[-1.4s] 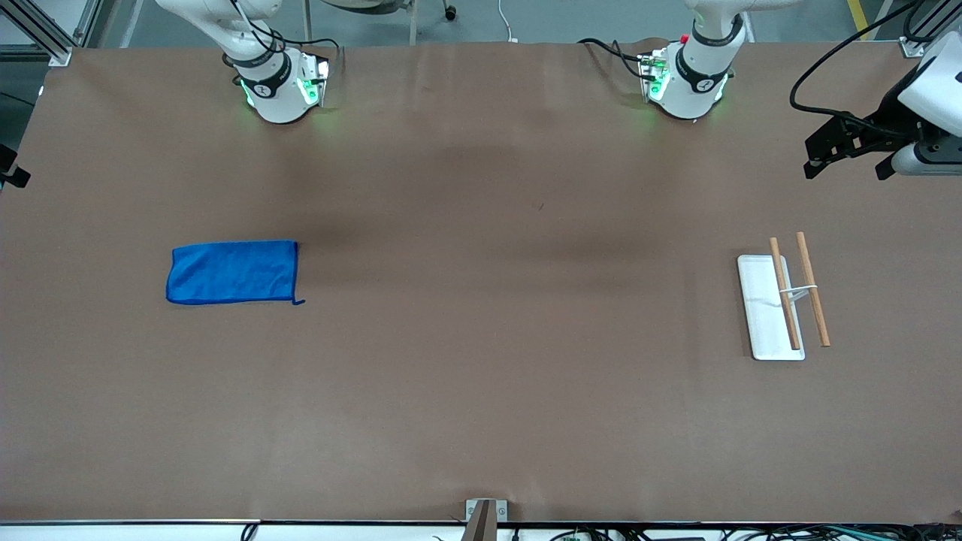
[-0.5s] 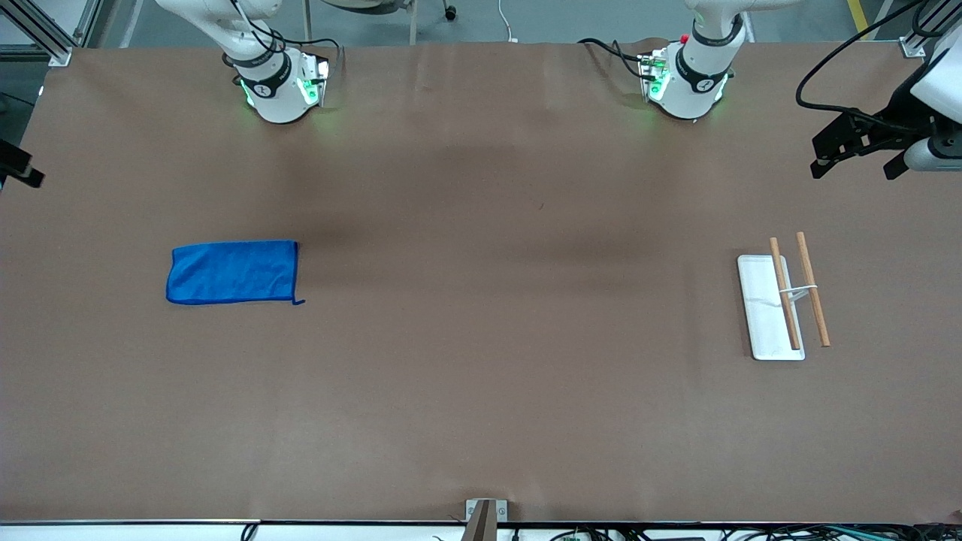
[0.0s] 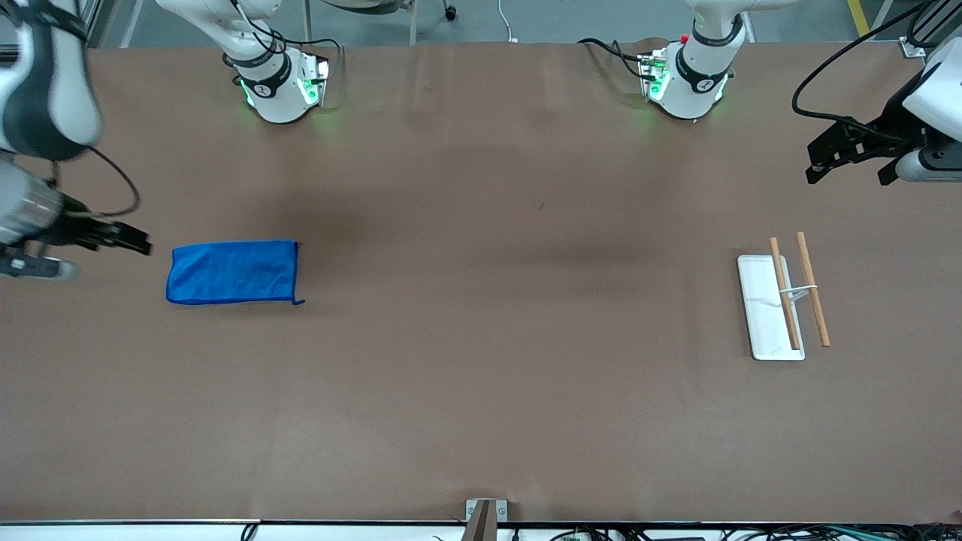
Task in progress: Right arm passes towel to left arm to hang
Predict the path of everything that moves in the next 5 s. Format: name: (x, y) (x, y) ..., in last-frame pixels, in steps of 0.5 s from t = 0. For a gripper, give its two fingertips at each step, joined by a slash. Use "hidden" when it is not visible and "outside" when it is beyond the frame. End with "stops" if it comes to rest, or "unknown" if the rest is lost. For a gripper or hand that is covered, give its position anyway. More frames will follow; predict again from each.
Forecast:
blue towel: (233, 272) (233, 272) (233, 272) (233, 272) (234, 272) (234, 272) (257, 271) (379, 265) (461, 241) (517, 213) (530, 201)
robot's left gripper: (811, 179)/(876, 181) (808, 179)/(873, 181) (807, 180)/(872, 182) (807, 180)/(872, 182) (807, 180)/(872, 182) (807, 181)/(873, 182) (795, 181)/(855, 185) (754, 196)/(799, 208) (704, 195)/(728, 216) (698, 195)/(692, 214) (651, 212)/(630, 212)
robot's right gripper: (98, 245)/(146, 249) (177, 266)/(216, 268) (201, 271)/(235, 270) (210, 271)/(237, 270) (222, 272)/(224, 271) (218, 264)/(220, 264) (240, 268)/(242, 268) (368, 259)/(370, 258) (467, 242)/(469, 241) (512, 209)/(513, 209) (526, 199)/(527, 199)

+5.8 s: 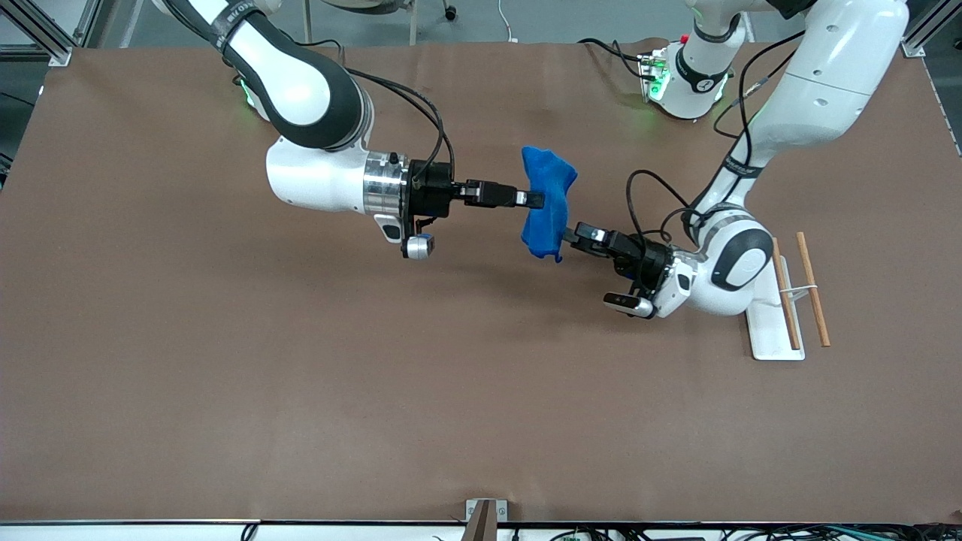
blue towel: (547, 200) (550, 201) (554, 203) (561, 205) (575, 207) (625, 232) (674, 257) (714, 270) (747, 275) (780, 280) (796, 287)
robot's left gripper: (576, 227)/(555, 229) (571, 229)/(550, 230) (585, 223)/(570, 223) (581, 224)/(580, 224) (610, 221)/(609, 221) (670, 220)/(670, 220) (726, 235)/(727, 235) (771, 254)/(771, 253) (810, 259)/(811, 258) (841, 259)/(842, 258) (865, 268)/(866, 267)
robot's right gripper: (542, 200)/(542, 200) (543, 199)/(544, 199) (544, 198)/(545, 198) (544, 198)/(545, 198) (541, 202)/(544, 202) (466, 256)/(480, 253) (346, 320)/(371, 315) (218, 326)/(253, 325) (117, 286)/(162, 291) (15, 198)/(70, 209) outside/(34, 192)

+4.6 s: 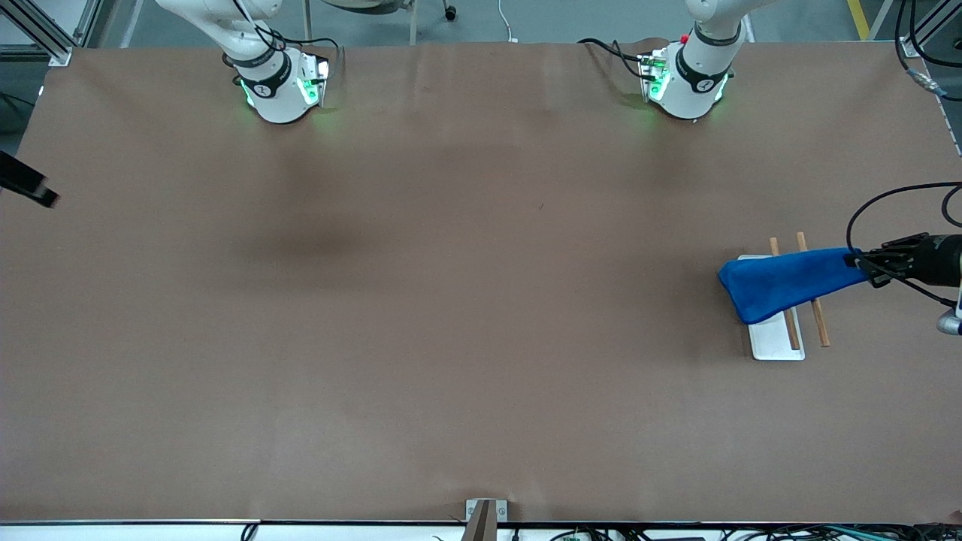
blue towel: (785, 281) (798, 288) (809, 295) (812, 298) (810, 298) (808, 299) (785, 299) stops
robot's left gripper: (847, 260)/(848, 259) (867, 270)/(869, 270) (883, 284)/(884, 284) (885, 289)/(887, 289) (891, 295)/(892, 295) (885, 298)/(898, 297) (889, 305)/(933, 301) (935, 302)/outside (897, 229)/outside (853, 195)/(923, 194) (796, 157)/(865, 157)

